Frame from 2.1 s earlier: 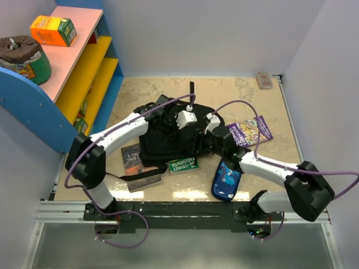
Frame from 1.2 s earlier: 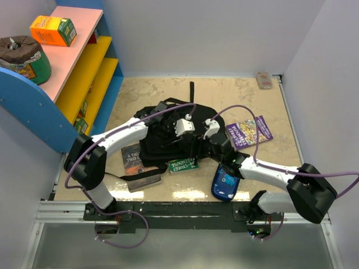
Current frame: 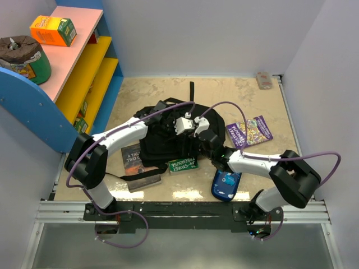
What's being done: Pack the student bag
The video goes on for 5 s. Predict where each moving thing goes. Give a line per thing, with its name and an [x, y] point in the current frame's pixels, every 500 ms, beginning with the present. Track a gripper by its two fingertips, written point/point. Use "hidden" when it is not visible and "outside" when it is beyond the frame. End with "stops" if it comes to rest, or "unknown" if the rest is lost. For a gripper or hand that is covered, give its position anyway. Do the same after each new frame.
black backpack: [179, 133] [179, 133] [177, 134] [176, 134] [175, 134] [176, 133] [179, 130] [184, 126] [188, 123] [181, 123] [181, 121]
green Treehouse book: [181, 154] [181, 154] [181, 154] [181, 154] [181, 154] [181, 154] [181, 154] [181, 154] [180, 154] [169, 155] [169, 155]
robot's left gripper: [172, 140]/[172, 140] [171, 139]/[171, 139] [167, 123]/[167, 123] [163, 114]/[163, 114] [153, 100]/[162, 109] [154, 154]/[155, 165] [152, 147]/[153, 156] [149, 142]/[151, 146] [153, 127]/[153, 127] [155, 95]/[155, 95] [155, 124]/[156, 126]
robot's right gripper: [176, 147]/[187, 144] [180, 145]/[181, 145] [178, 149]/[178, 149] [179, 150]/[181, 149] [181, 110]/[197, 108] [192, 118]/[207, 113] [205, 112]/[220, 109] [215, 119]/[228, 118] [222, 116]/[222, 116] [199, 134]/[199, 134] [208, 136]/[208, 136]

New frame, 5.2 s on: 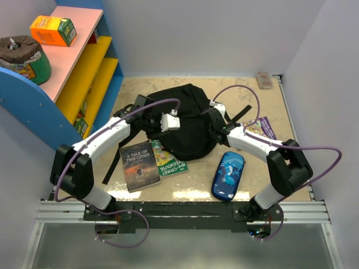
black backpack: [181, 120] [181, 120] [181, 120] [183, 117] [188, 116] [190, 119] [191, 121] stops
robot's left gripper: [162, 130]/[163, 135] [164, 134]/[162, 143] [165, 133]/[163, 140] [168, 134]/[168, 134] [178, 120]/[178, 120] [185, 130]/[185, 130] [186, 138]/[186, 138] [186, 141]/[186, 141] stops
robot's right gripper: [207, 135]/[208, 135] [209, 133]/[216, 134] [209, 132]/[218, 133] [208, 126]/[217, 128] [189, 143]/[196, 144] [183, 144]/[192, 147] [192, 144]/[201, 150] [194, 150]/[200, 154] [188, 157]/[196, 161] [184, 152]/[191, 157] [195, 160]/[199, 162]

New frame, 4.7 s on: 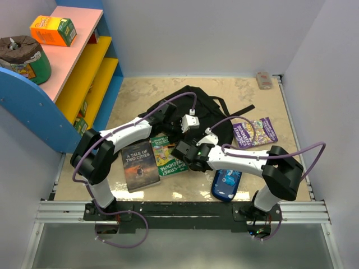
robot's right gripper: [187, 155]/[193, 159] [201, 162]/[203, 164] [188, 149]/[188, 149] [189, 147]/[189, 147] [189, 148]/[189, 148] [195, 155]/[195, 155] [196, 156]/[196, 156] [184, 148]/[184, 148] [185, 149]/[185, 149] [190, 156]/[190, 156] [185, 153]/[185, 153]

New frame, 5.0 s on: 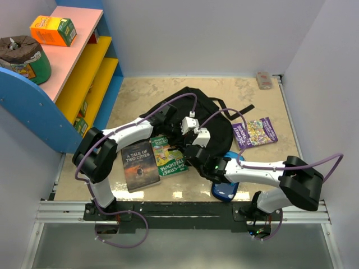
robot's left gripper: [185, 145]/[185, 145] [185, 144]/[185, 144] [185, 144]/[185, 144] [185, 145]/[185, 145] [183, 144]/[183, 148] [186, 157]/[186, 164] [187, 155]/[187, 163] [186, 150]/[185, 159] [189, 152]/[188, 161] [193, 157]/[193, 163] [194, 158]/[194, 158]
robot's right gripper: [185, 153]/[185, 153] [185, 153]/[185, 153] [189, 155]/[189, 155] [197, 159]/[197, 159] [194, 157]/[203, 159] [209, 146]/[218, 150] [212, 147]/[222, 152] [213, 146]/[223, 150] [213, 146]/[223, 151] [214, 150]/[223, 153] [215, 149]/[223, 152]

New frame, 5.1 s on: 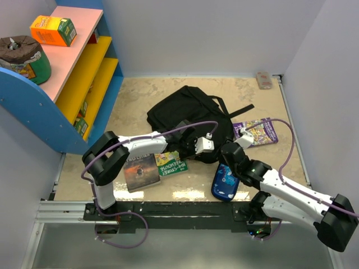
black backpack: [191, 123] [191, 123] [191, 123] [191, 123] [191, 123] [191, 123] [191, 123] [192, 117] [193, 110] stops
robot's left gripper: [194, 158]/[194, 158] [194, 160]/[194, 160] [200, 164]/[200, 166] [198, 164]/[197, 174] [182, 148]/[182, 158] [181, 142]/[182, 153] [186, 141]/[182, 154] [186, 141]/[186, 141] [195, 127]/[195, 127] [197, 128]/[197, 128] [196, 132]/[196, 132]
robot's right gripper: [215, 149]/[223, 152] [213, 155]/[216, 156] [212, 156]/[215, 157] [212, 153]/[218, 156] [214, 149]/[220, 151] [205, 150]/[212, 152] [198, 156]/[204, 160] [200, 154]/[206, 159] [209, 138]/[214, 142] [205, 140]/[211, 143] [201, 134]/[206, 137]

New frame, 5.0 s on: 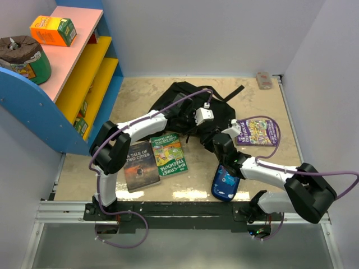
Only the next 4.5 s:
black backpack: [193, 110] [193, 110] [192, 111] [193, 114] [191, 115] [187, 115] stops
robot's left gripper: [196, 132]/[196, 132] [197, 132]/[197, 132] [196, 134]/[196, 134] [197, 136]/[197, 136] [191, 138]/[191, 138] [181, 131]/[182, 139] [203, 140]/[203, 148] [205, 140]/[206, 145] [208, 145]/[208, 151] [211, 139]/[211, 146]
robot's right gripper: [201, 134]/[205, 137] [201, 134]/[204, 136] [204, 135]/[204, 135] [213, 136]/[213, 136] [215, 139]/[215, 139] stops

